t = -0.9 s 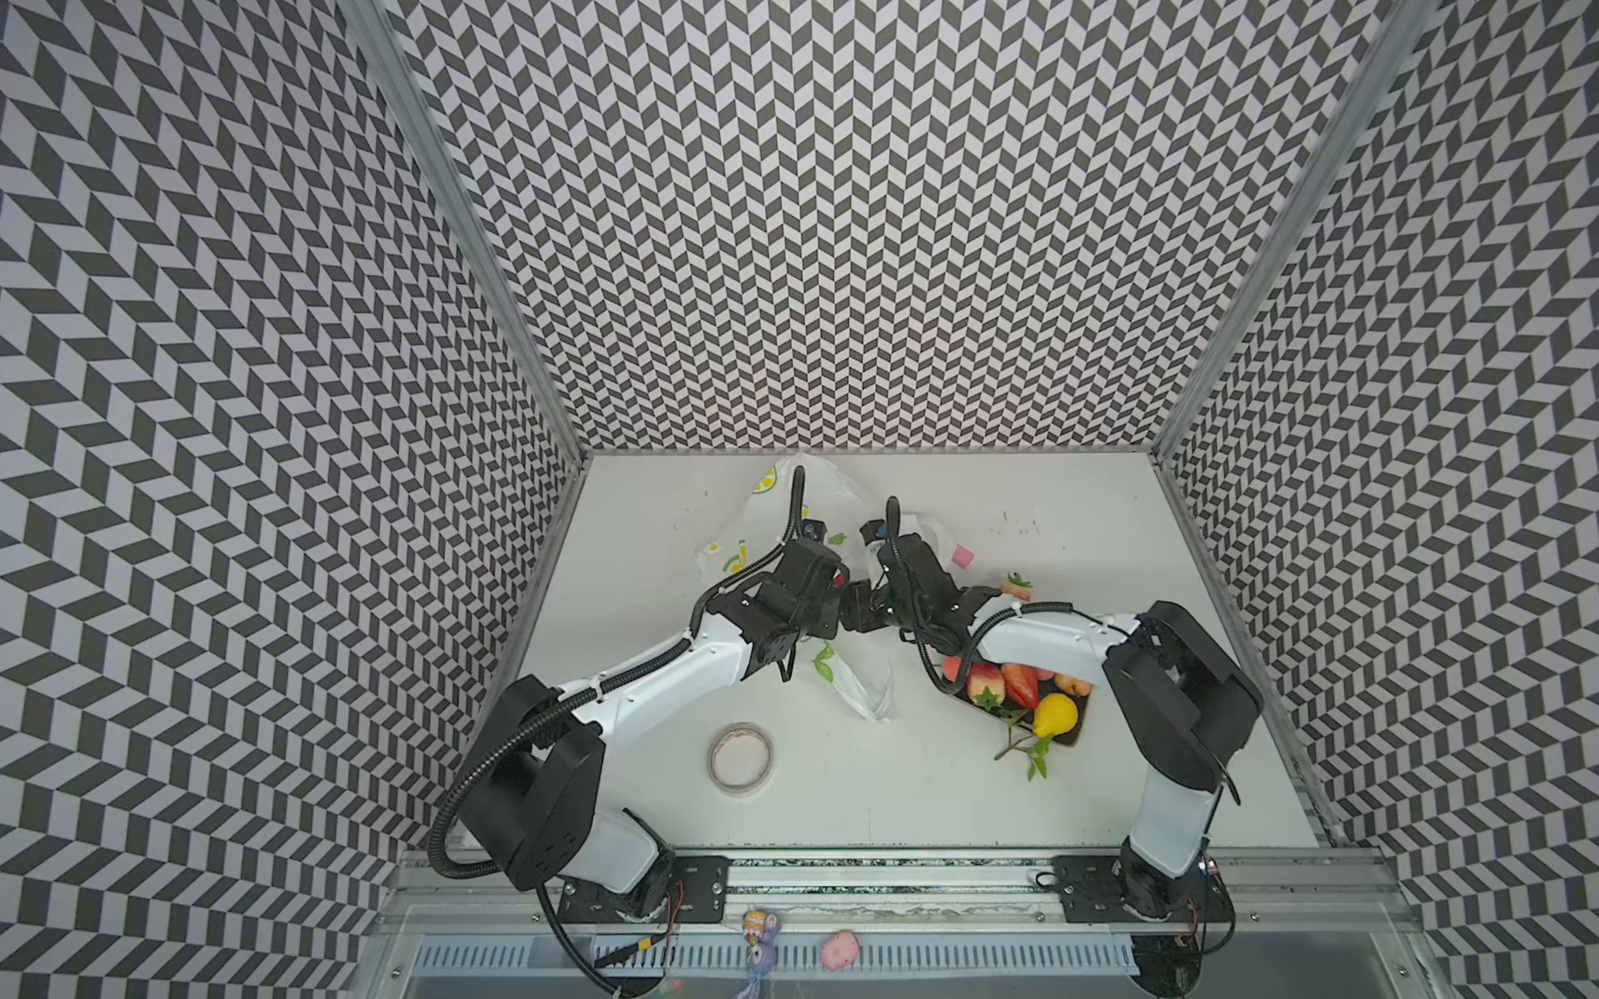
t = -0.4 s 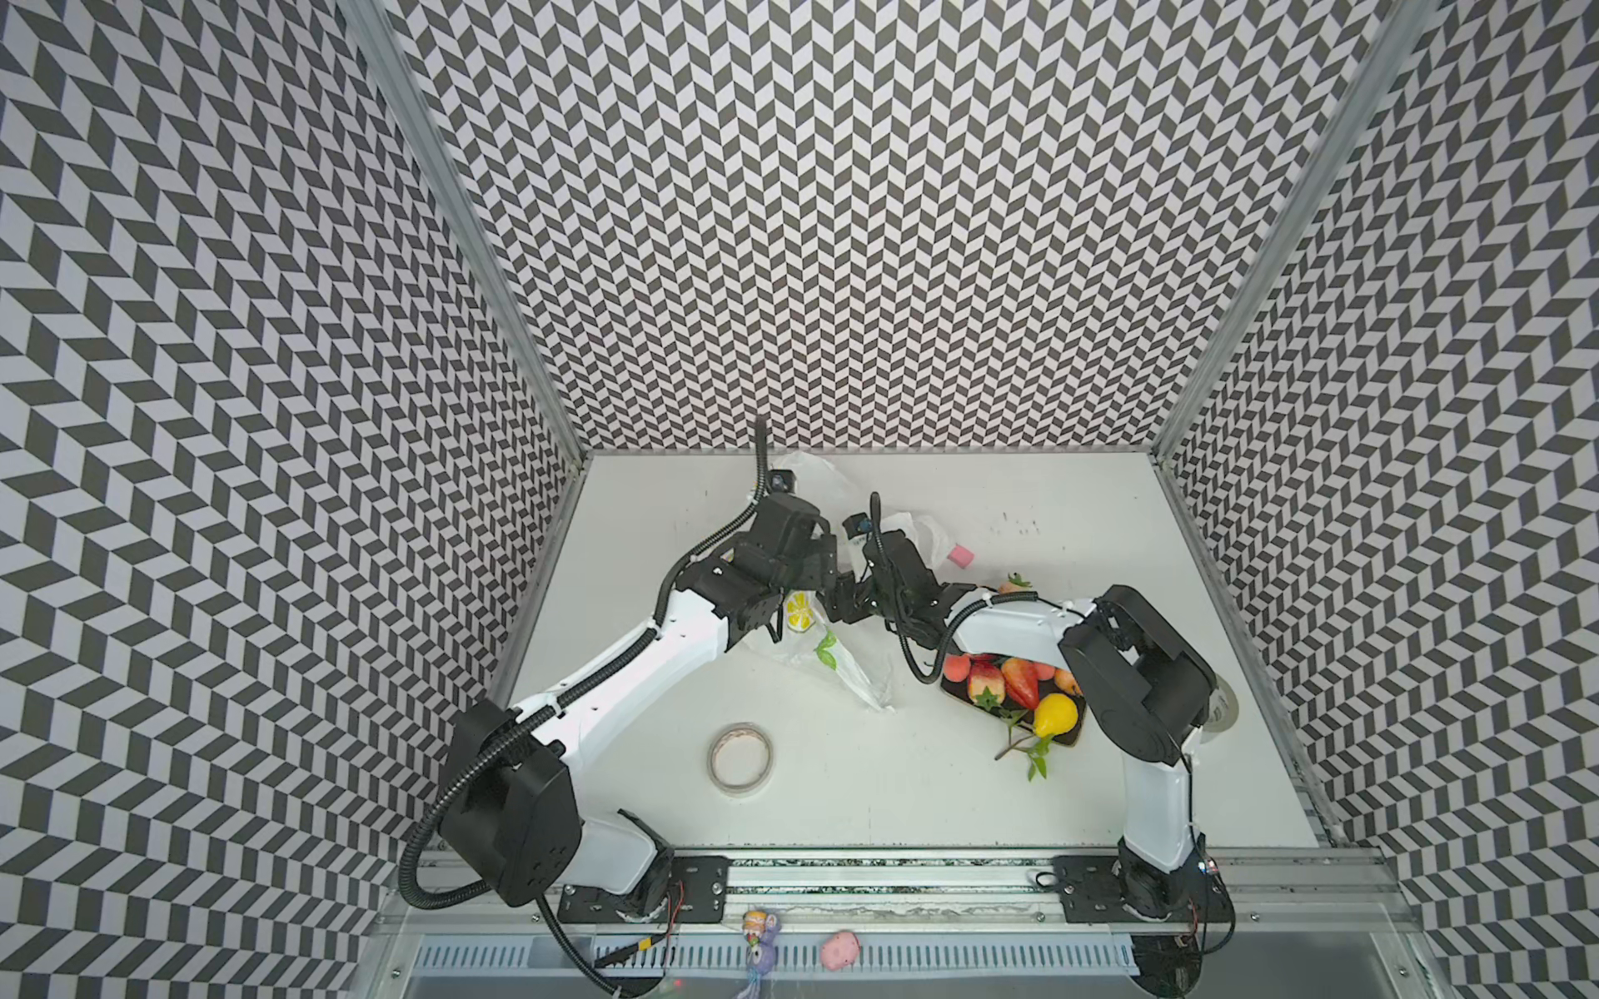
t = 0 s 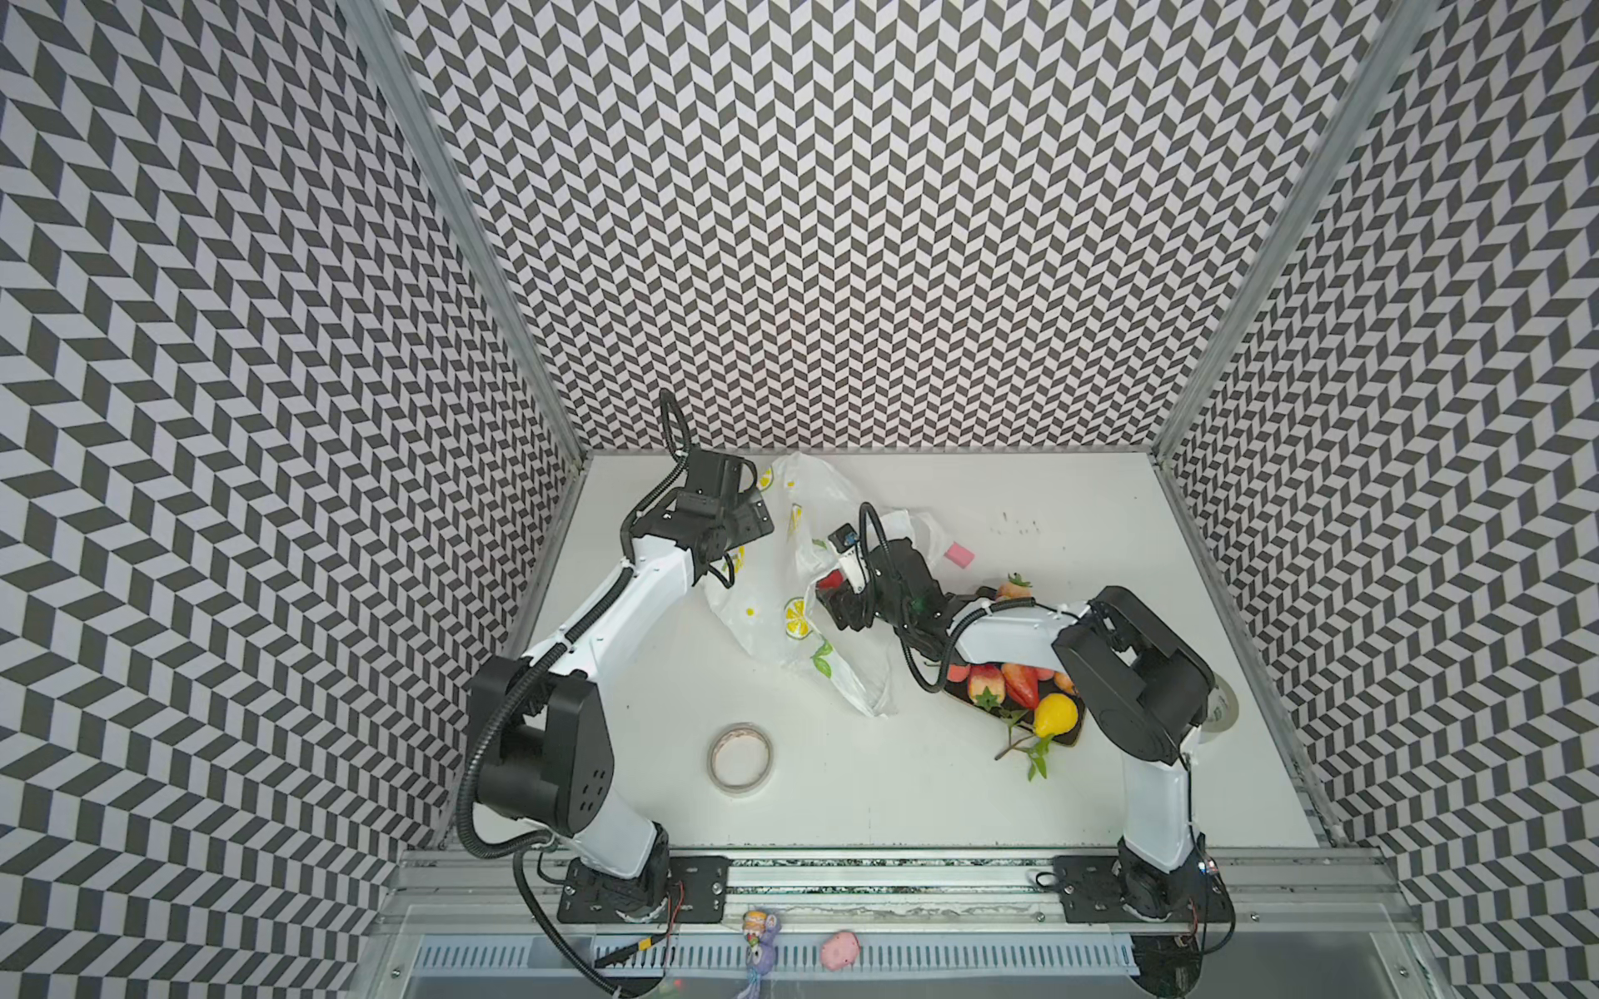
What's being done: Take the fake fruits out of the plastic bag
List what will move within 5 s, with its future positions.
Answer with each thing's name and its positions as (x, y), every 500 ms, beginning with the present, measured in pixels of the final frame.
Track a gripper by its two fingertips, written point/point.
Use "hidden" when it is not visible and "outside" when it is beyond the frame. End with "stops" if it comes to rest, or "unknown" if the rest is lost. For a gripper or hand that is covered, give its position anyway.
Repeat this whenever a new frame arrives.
white plastic bag with lemon print: (815, 572) (809, 562) (834, 555) (842, 537) (834, 528) (831, 544) (839, 560) (844, 564) (843, 564) (822, 564) (807, 553)
red fake fruit: (832, 582) (819, 577) hidden hidden hidden hidden hidden hidden hidden (887, 587) (914, 592)
robot's left gripper: (702, 532)/(755, 510) (702, 534)/(754, 515) (748, 539)/(771, 536) (764, 494)/(765, 494) (778, 506)/(779, 507) (775, 512)/(776, 512) (767, 556)/(767, 556) (770, 567)/(771, 567) (767, 568)/(767, 568) (745, 561)/(746, 561) (720, 552)/(720, 552)
robot's right gripper: (814, 593)/(848, 564) (805, 591)/(834, 557) (812, 594)/(839, 562) (843, 599)/(873, 572) (859, 602)/(891, 581) (864, 589)/(901, 574) (852, 560)/(895, 556) (863, 553)/(906, 549) (871, 563)/(901, 558) (871, 583)/(897, 576) (892, 606)/(918, 596)

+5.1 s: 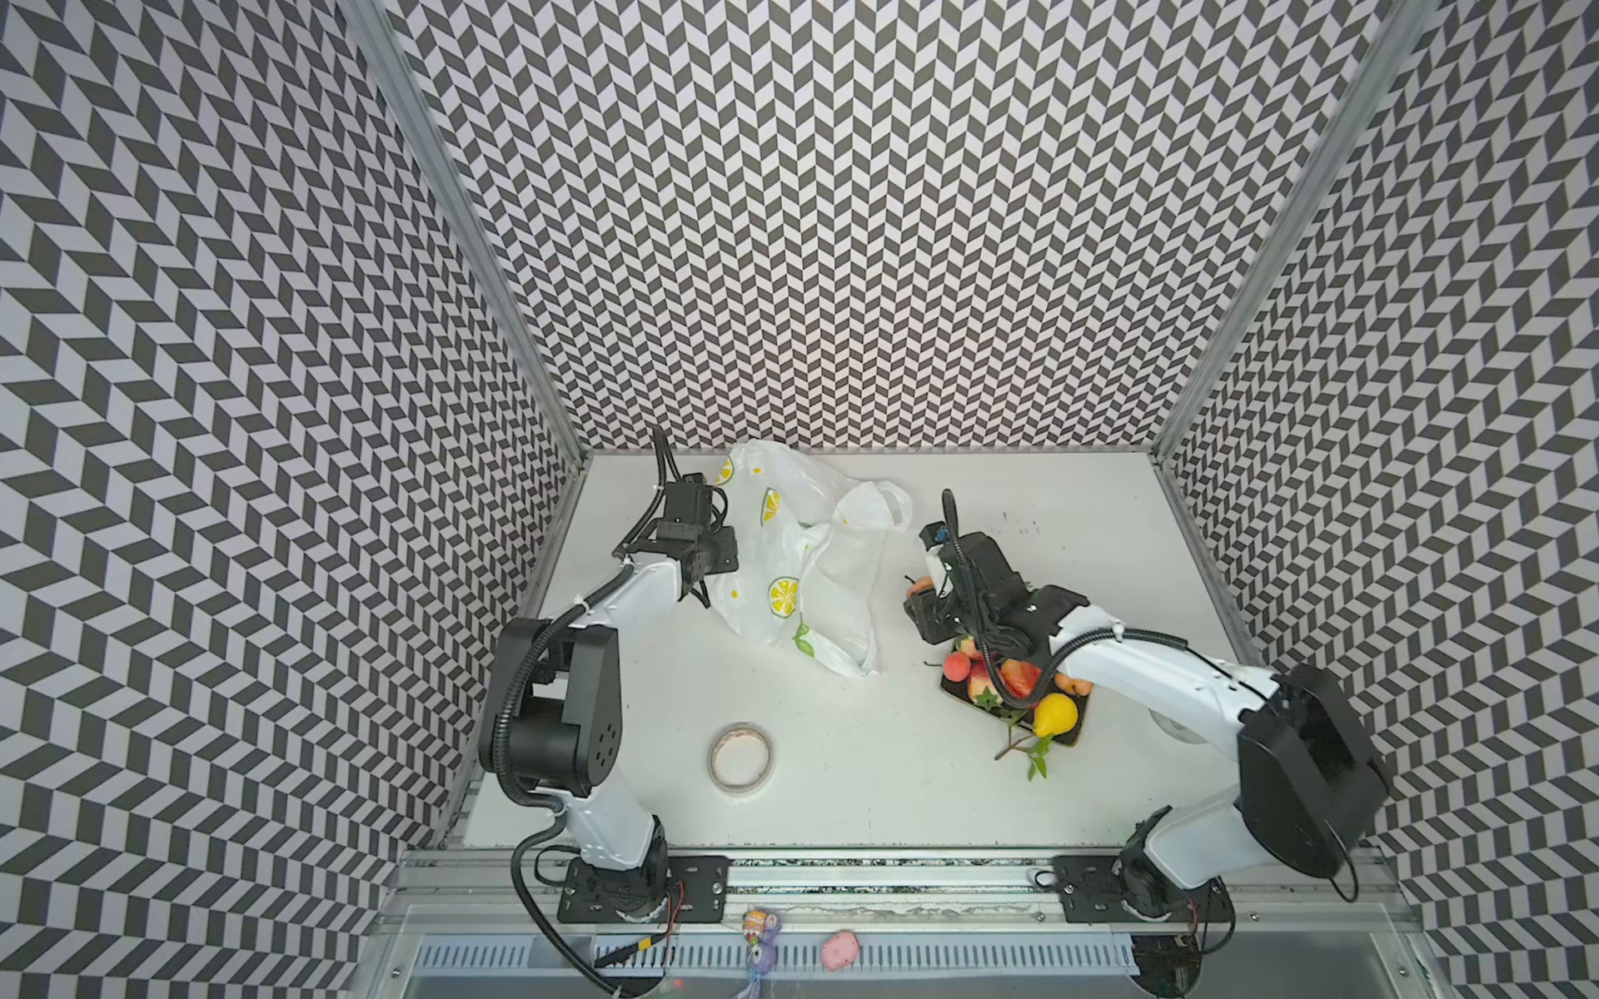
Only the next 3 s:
red fake fruit: (927, 594) (1039, 629) (1052, 659) stops
robot's left gripper: (715, 548)/(715, 548) (704, 547)/(712, 546) (694, 535)/(722, 534) (655, 494)/(705, 483) (580, 567)/(642, 538) (595, 611)/(660, 591) (626, 595)/(689, 585)
robot's right gripper: (909, 606)/(936, 596) (1015, 613)/(1046, 618) (1033, 640)/(1070, 655) (1059, 601)/(1109, 625) (1102, 577)/(1160, 598) (1070, 571)/(1124, 579) (1059, 575)/(1121, 580)

